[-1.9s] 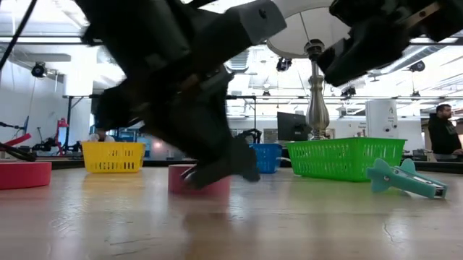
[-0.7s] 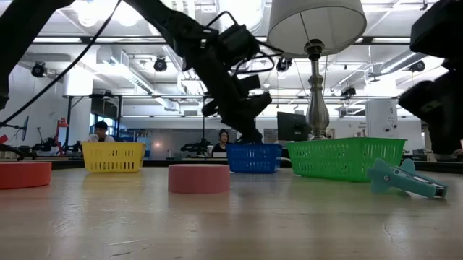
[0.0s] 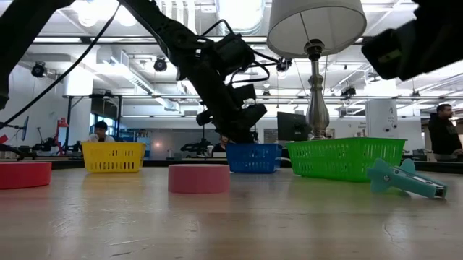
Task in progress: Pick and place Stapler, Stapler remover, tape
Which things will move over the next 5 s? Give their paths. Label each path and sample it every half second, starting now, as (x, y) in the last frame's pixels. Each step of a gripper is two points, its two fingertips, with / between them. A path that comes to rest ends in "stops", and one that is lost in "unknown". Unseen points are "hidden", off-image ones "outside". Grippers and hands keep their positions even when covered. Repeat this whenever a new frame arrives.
teal staple remover: (406, 179) (406, 179) (406, 179) (406, 179) (405, 181) (420, 180) (417, 162) (344, 130) (274, 120) (261, 128) hidden
robot's left gripper: (245, 145)/(250, 146) (251, 124)/(261, 124) (279, 103)/(287, 99) (276, 89)/(286, 84) (274, 91)/(284, 87) (273, 92)/(283, 88) (266, 103)/(276, 100) (269, 76)/(278, 72) (187, 72)/(194, 72) (182, 80)/(189, 80) (183, 80)/(190, 80)
robot's right gripper: (423, 70)/(403, 77) (411, 61)/(393, 69) (398, 102)/(387, 111) (389, 159)/(385, 162) (383, 169)/(383, 173) (396, 188)/(396, 190) (397, 184)/(396, 184) (308, 122)/(308, 122) (247, 118)/(248, 117) (248, 133)/(250, 133) (252, 137)/(256, 137)

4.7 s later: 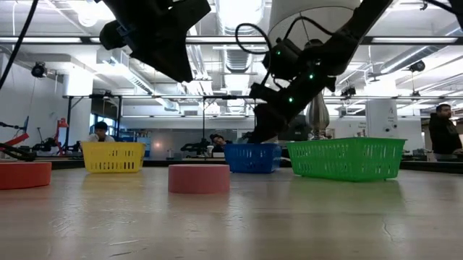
blue tape roll: hidden hidden hidden hidden hidden hidden (382, 108) (341, 128) hidden hidden hidden
robot's left gripper: (183, 80)/(190, 80) (184, 78)/(191, 78) (189, 77)/(197, 77) (193, 82)/(201, 81) (223, 97)/(229, 94) (218, 105)/(224, 102) (219, 107)/(224, 104) (219, 106)/(225, 103) (221, 105)/(227, 102) stops
robot's right gripper: (246, 146)/(249, 145) (272, 118)/(275, 120) (436, 91)/(419, 105) outside outside outside (401, 129)/(398, 131) (330, 125)/(332, 125) (323, 149)/(324, 145) (316, 143)/(318, 136) (309, 85)/(307, 88)

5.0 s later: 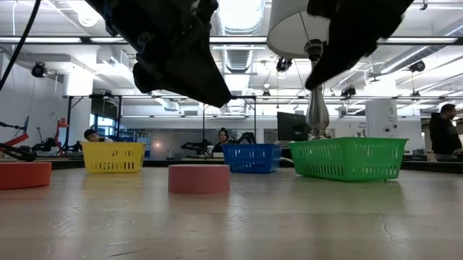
pink tape roll: (199, 178) (199, 178) (200, 178) (199, 178) (197, 178) (196, 178) (218, 141) (261, 62) (257, 42) (253, 29) (248, 28)
robot's left gripper: (222, 104)/(229, 99) (217, 149)/(219, 147) (212, 158)/(215, 159) (200, 176)/(203, 177) (203, 185)/(206, 186) (202, 188)/(206, 189) (216, 178)/(218, 178) (268, 54)/(270, 55) (269, 30)/(272, 31) (268, 26)/(271, 26) (254, 21)/(257, 22)
robot's right gripper: (309, 85)/(307, 88) (330, 71)/(321, 78) (330, 72)/(321, 79) (324, 65)/(321, 78) (331, 96)/(327, 106) (314, 89)/(315, 105) (314, 86)/(316, 105) (288, 45)/(288, 70) (271, 22)/(272, 48) (265, 14)/(267, 40) (256, 11)/(262, 35)

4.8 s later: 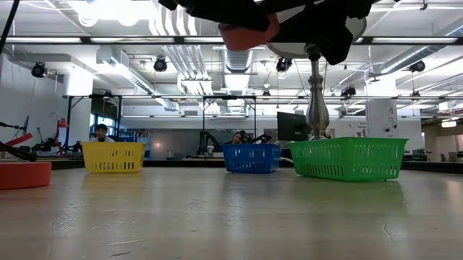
pink tape roll: (249, 28) (246, 28) (245, 17) (248, 15) (294, 53) (340, 92) hidden hidden hidden hidden hidden
green plastic basket: (348, 159) (348, 159) (348, 159) (348, 159) (348, 159) (348, 159) (351, 159) (355, 159) (359, 159) (365, 159) (370, 159)
robot's left gripper: (259, 21)/(262, 22) (247, 25)/(251, 26) (255, 14)/(259, 15) (261, 10)/(265, 11) (261, 16)/(270, 16) (254, 32)/(264, 32) (255, 38)/(266, 39) (256, 42)/(267, 43) (257, 44)/(267, 46) stops
robot's right gripper: (260, 18)/(265, 41) (253, 6)/(259, 30) outside/(255, 24) (250, 3)/(255, 22) (264, 39)/(267, 50) (326, 71)/(329, 75) (358, 124)/(359, 128) (366, 136)/(364, 143) (347, 134)/(343, 134) (368, 134)/(359, 139) (349, 136)/(346, 137)

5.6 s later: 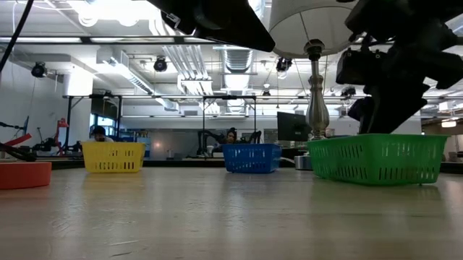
red tape roll: (17, 175) (17, 175) (17, 175) (17, 175) (21, 176) (150, 108) (246, 59) (287, 49) (299, 54) (300, 61) (303, 73)
robot's left gripper: (259, 46)/(269, 47) (240, 18)/(248, 14) (79, 134)/(84, 135) (25, 156)/(32, 161) (25, 184)/(33, 188) (152, 128)/(154, 127) (271, 34)/(275, 33) (306, 47)/(312, 49) (314, 54)/(319, 55) (310, 57)/(317, 59) (312, 70)/(319, 74)
robot's right gripper: (368, 145)/(360, 150) (370, 104)/(359, 114) (377, 81)/(360, 94) (378, 92)/(360, 104) (374, 97)/(358, 107) (329, 61)/(321, 75) (300, 17)/(297, 37) (296, 26)/(297, 44) (300, 42)/(301, 59) (302, 50)/(303, 64) (308, 65)/(309, 76)

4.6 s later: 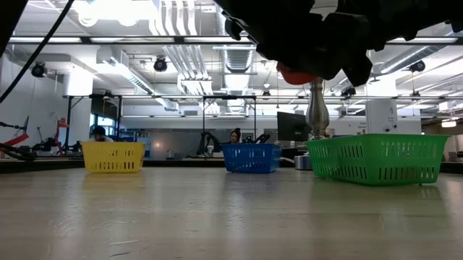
red tape roll: (300, 62) (303, 76) (328, 93) (352, 111) (370, 136) (368, 142) hidden hidden hidden hidden hidden
robot's left gripper: (310, 57)/(316, 60) (311, 70)/(320, 74) (315, 67)/(335, 71) (312, 71)/(332, 76) (312, 73)/(331, 77) (312, 74)/(331, 77) (312, 54)/(329, 56) (128, 86)/(100, 23) outside outside (133, 142)/(134, 143)
robot's right gripper: (304, 55)/(305, 68) (309, 68)/(310, 80) (328, 92)/(329, 100) (379, 110)/(382, 114) (368, 120)/(369, 124) (367, 129)/(367, 131) (358, 118)/(357, 120) (339, 97)/(340, 104) (341, 99)/(341, 106) (340, 99)/(341, 106) (327, 84)/(330, 95)

